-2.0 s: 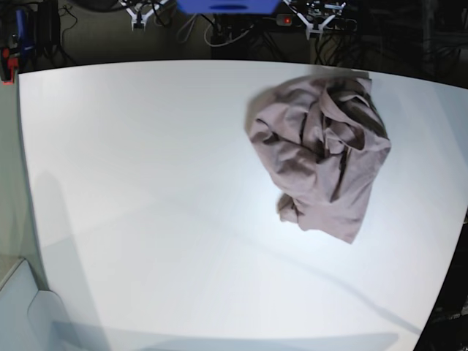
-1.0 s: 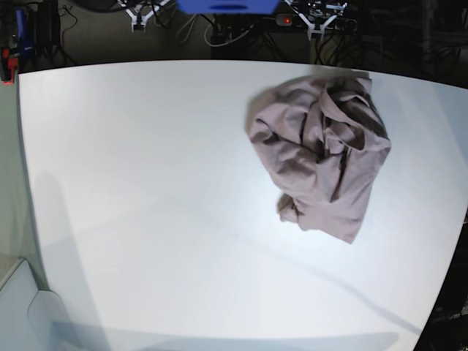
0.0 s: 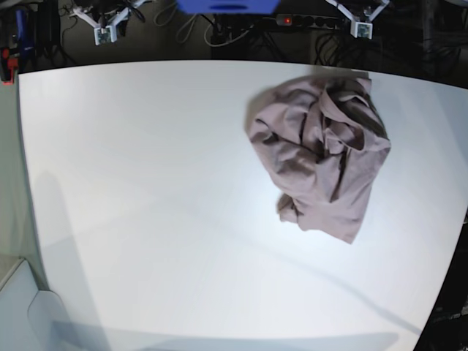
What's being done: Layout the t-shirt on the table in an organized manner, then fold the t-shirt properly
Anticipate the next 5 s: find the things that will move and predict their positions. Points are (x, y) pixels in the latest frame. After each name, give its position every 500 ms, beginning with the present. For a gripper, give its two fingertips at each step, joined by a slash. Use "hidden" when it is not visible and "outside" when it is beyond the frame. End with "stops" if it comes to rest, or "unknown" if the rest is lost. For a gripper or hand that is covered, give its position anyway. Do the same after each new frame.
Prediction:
mauve t-shirt: (324, 152) (324, 152) (324, 152) (324, 152) (324, 152) (324, 152) (324, 152) (324, 154) (323, 158) (316, 164) (303, 173)
robot's left gripper: (341, 23)/(341, 23) (342, 37)/(342, 37) (355, 59)/(355, 59) (357, 105)/(338, 105) (373, 126)/(355, 129) (371, 138)/(353, 141) (370, 134)/(352, 137) (355, 139)/(354, 139) (364, 246)/(362, 246) (299, 330)/(297, 330) (215, 333)/(212, 333)
robot's right gripper: (123, 35)/(122, 35) (117, 69)/(116, 69) (136, 93)/(135, 93) (136, 101)/(135, 101) (137, 95)/(136, 95) (132, 98)/(131, 98) (130, 99)/(129, 99) (130, 99)/(129, 99) (129, 109)/(128, 110) (129, 103)/(128, 104) (129, 100)/(128, 101)

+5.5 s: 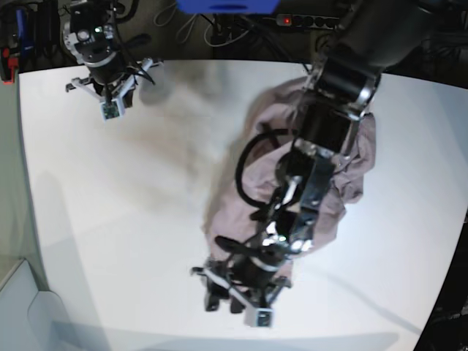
robot's left gripper: (222, 309)/(201, 306) (374, 225)/(354, 227) (441, 163)/(424, 170) (446, 157)/(429, 164) (447, 160)/(430, 168) (446, 160)/(430, 168) (446, 159)/(430, 166) (445, 158)/(429, 166) (414, 158)/(396, 163) (413, 156)/(395, 162) (412, 152)/(395, 157)
robot's right gripper: (130, 105)/(129, 105) (173, 141)/(157, 144) (261, 168)/(235, 175) (238, 172)/(219, 168) (243, 174)/(225, 170) (248, 179)/(234, 177) (256, 176)/(255, 176) (215, 208)/(214, 208) (118, 239)/(117, 238) (212, 188)/(198, 184) (220, 191)/(201, 184)

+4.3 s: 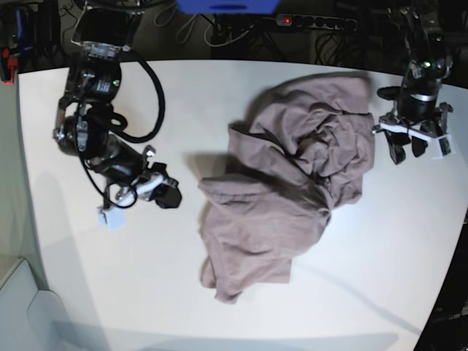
mauve t-shirt: (287, 181) (287, 181) (287, 181) (287, 181) (287, 181) (283, 182) (250, 184) (232, 183) (227, 182) stops
robot's left gripper: (413, 157)/(395, 162) (412, 152)/(394, 157) (412, 152)/(395, 157) (412, 152)/(395, 158) (412, 152)/(394, 157) (409, 147)/(392, 152) (406, 148)/(388, 154) (374, 146)/(356, 150) (376, 156)/(357, 160) (382, 218)/(366, 225) (359, 220)/(344, 228)
robot's right gripper: (176, 204)/(174, 204) (219, 193)/(200, 187) (210, 194)/(191, 187) (214, 178)/(195, 170) (229, 185)/(217, 182) (195, 219)/(194, 219) (76, 252)/(75, 251) (56, 214)/(56, 213) (42, 207)/(31, 196) (72, 178)/(60, 169) (71, 170)/(58, 161)

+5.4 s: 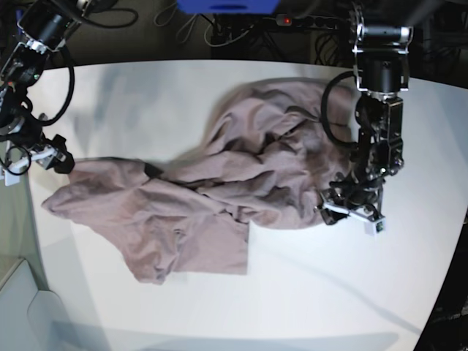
mauve t-shirt: (227, 182) (225, 182) (218, 182) (205, 182) (191, 183) (182, 180) (179, 174) stops
robot's left gripper: (341, 217)/(326, 223) (340, 212)/(325, 218) (315, 213)/(314, 213) (270, 256)/(268, 256) (156, 161)/(155, 160) (128, 86)/(128, 85) (136, 84)/(135, 82) (145, 119)/(127, 79) (230, 217)/(196, 210) (212, 235)/(212, 235) (228, 231)/(228, 231)
robot's right gripper: (71, 170)/(58, 161) (71, 170)/(59, 161) (71, 170)/(59, 161) (71, 170)/(59, 161) (27, 169)/(14, 160) outside (5, 169)/outside (12, 176)/outside (22, 173)/(7, 166) (29, 175)/(14, 168) (31, 171)/(17, 164)

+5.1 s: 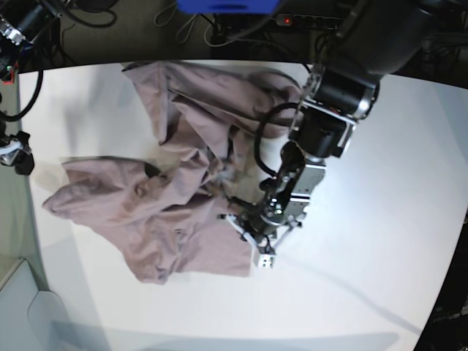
mauve t-shirt: (179, 172) (180, 173) (181, 174) (195, 184) (215, 200) (218, 201) (218, 201) (218, 201) (216, 202) (209, 199) (201, 192)
robot's left gripper: (242, 236)/(242, 236) (297, 273)/(297, 273) (227, 239)/(227, 239) (257, 226)/(257, 226) (312, 263)/(312, 263) (280, 249)/(280, 249) (288, 236)/(288, 236) (293, 237)/(292, 237) (302, 236)/(302, 236) (303, 237)/(303, 237) (303, 240)/(303, 240)
robot's right gripper: (31, 172)/(17, 165) (31, 171)/(16, 164) (30, 171)/(16, 164) (28, 177)/(14, 170) (43, 186)/(27, 181) (85, 175)/(71, 170) (100, 184)/(84, 180) (114, 183)/(98, 179) (109, 172)/(108, 172) (32, 196)/(31, 196) (14, 173)/(12, 172)

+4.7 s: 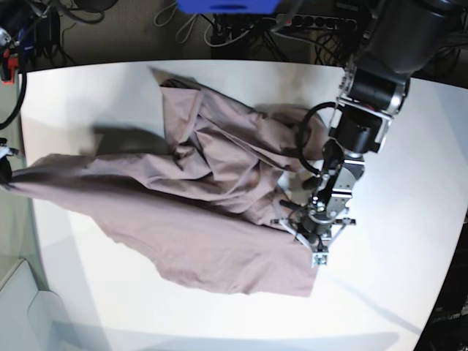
mauve t-shirt: (202, 194) (200, 192) (199, 192) (199, 192) (199, 193) (200, 193) (200, 193) (197, 194) (192, 196) (172, 190) (172, 188)
robot's left gripper: (303, 237)/(303, 237) (292, 260)/(292, 260) (274, 221)/(274, 221) (300, 230)/(300, 230) (314, 239)/(314, 239) (422, 186)/(421, 186) (420, 163)/(420, 163) (417, 162)/(416, 162) (416, 164)/(416, 164) (381, 207)/(380, 207) (355, 208)/(355, 208)
robot's right gripper: (9, 181)/(8, 180) (17, 176)/(15, 175) (8, 176)/outside (103, 145)/(87, 145) (160, 133)/(142, 134) (202, 135)/(185, 138) (194, 130)/(178, 131) (206, 132)/(204, 132) (150, 139)/(149, 139) (91, 134)/(89, 134) (88, 111)/(71, 114)

